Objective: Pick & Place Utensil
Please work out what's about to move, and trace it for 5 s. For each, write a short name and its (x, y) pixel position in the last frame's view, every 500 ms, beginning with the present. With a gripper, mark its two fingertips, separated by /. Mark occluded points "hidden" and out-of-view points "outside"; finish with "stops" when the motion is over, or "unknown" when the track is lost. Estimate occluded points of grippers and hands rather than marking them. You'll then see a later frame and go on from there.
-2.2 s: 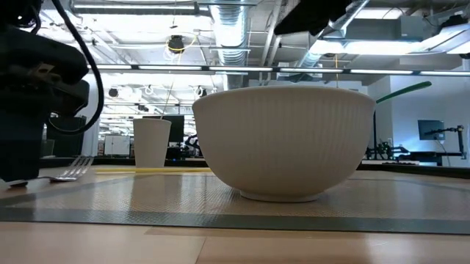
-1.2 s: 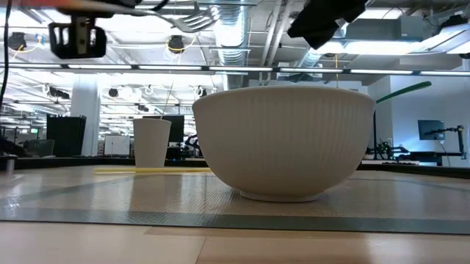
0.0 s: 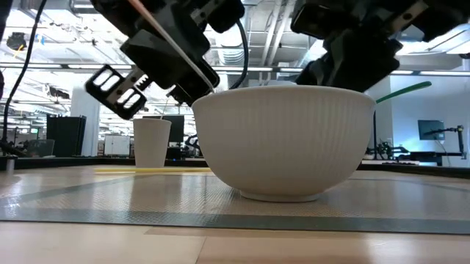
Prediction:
red-handled fork: (187, 61) (187, 65) (163, 81) (186, 91) stops
white ribbed bowl: (283, 143) (281, 143) (273, 139) (280, 143) stops
green-handled utensil: (363, 108) (362, 106) (351, 97) (363, 101) stops
robot's left gripper: (185, 60)/(185, 60) (200, 81)/(200, 81) (180, 105)/(181, 104) (180, 106)/(187, 99) (208, 48)/(213, 39) outside outside (188, 35)/(188, 30) (155, 95)/(155, 93) (150, 121)/(151, 120) (152, 124)/(152, 124)
robot's right gripper: (321, 115)/(315, 118) (322, 116)/(316, 119) (319, 113)/(313, 116) (319, 113)/(313, 116) (318, 112)/(312, 115) (305, 91)/(300, 96) outside (291, 21)/(288, 24) (280, 44)/(279, 47) (281, 40)/(280, 43) (281, 41)/(280, 44)

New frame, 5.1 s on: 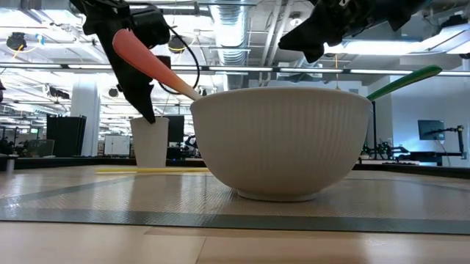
white ribbed cup: (150, 143) (162, 113) (165, 125) (167, 137) stops
yellow straw: (160, 170) (160, 170) (160, 170) (160, 170) (160, 170) (160, 170) (160, 170) (160, 170) (172, 137) (193, 82) (213, 27)
robot's left gripper: (153, 122)/(153, 122) (160, 82)/(160, 82) (154, 98)/(154, 98) (170, 99)/(167, 97) (170, 35)/(167, 27) (142, 68)/(141, 64) (112, 147)/(114, 146) (104, 169)/(105, 168) (107, 168)/(107, 168) (144, 106)/(144, 106) (153, 52)/(153, 52)
robot's right gripper: (281, 41)/(280, 44) (281, 41)/(280, 44) (281, 41)/(280, 44) (281, 41)/(280, 44) (282, 42)/(280, 45) (283, 45)/(282, 48) (283, 45)/(281, 48) (283, 45)/(281, 48) (283, 45)/(281, 48) (283, 45)/(281, 48) (269, 18)/(268, 21)

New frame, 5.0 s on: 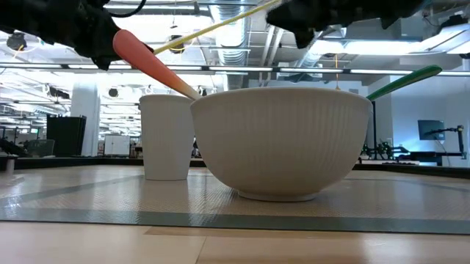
yellow straw: (213, 27) (206, 20) (203, 18) (203, 17) (202, 16) (204, 27) (208, 46) (206, 63) (205, 80) (203, 93) (203, 93)
robot's left gripper: (153, 52)/(153, 52) (152, 44)/(152, 44) (152, 44)/(152, 44) (152, 44)/(152, 44) (152, 44)/(151, 43) (152, 46)/(150, 40) (152, 48)/(150, 39) (152, 48)/(150, 39) (152, 48)/(150, 39) (155, 52)/(154, 43) (154, 43)/(153, 34)
robot's right gripper: (269, 18)/(268, 21) (243, 17)/(243, 21) outside/(243, 1) outside outside outside outside (241, 28)/(241, 30) (240, 21)/(240, 25) (238, 12)/(238, 17) outside

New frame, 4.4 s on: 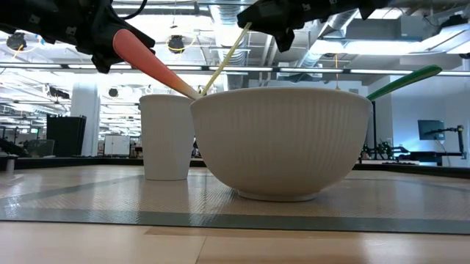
robot's left gripper: (155, 52)/(154, 43) (155, 50)/(154, 41) (132, 16)/(129, 6) (126, 39)/(122, 30) (133, 46)/(132, 38) (136, 52)/(135, 45) (138, 54)/(137, 48) (129, 34)/(128, 26) (129, 34)/(128, 27) (133, 44)/(130, 38) (133, 49)/(132, 44)
robot's right gripper: (240, 18)/(240, 23) outside outside (337, 16)/(335, 19) (362, 34)/(361, 37) (368, 46)/(367, 49) (366, 54)/(365, 56) (364, 51)/(363, 53) (359, 64)/(359, 65) (360, 61)/(359, 63) (359, 69)/(358, 70)

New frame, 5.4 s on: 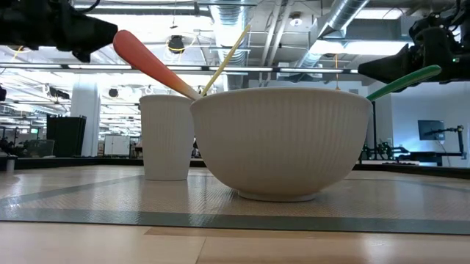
robot's left gripper: (122, 37)/(118, 31) (125, 53)/(121, 48) (126, 64)/(122, 59) (128, 76)/(124, 72) stops

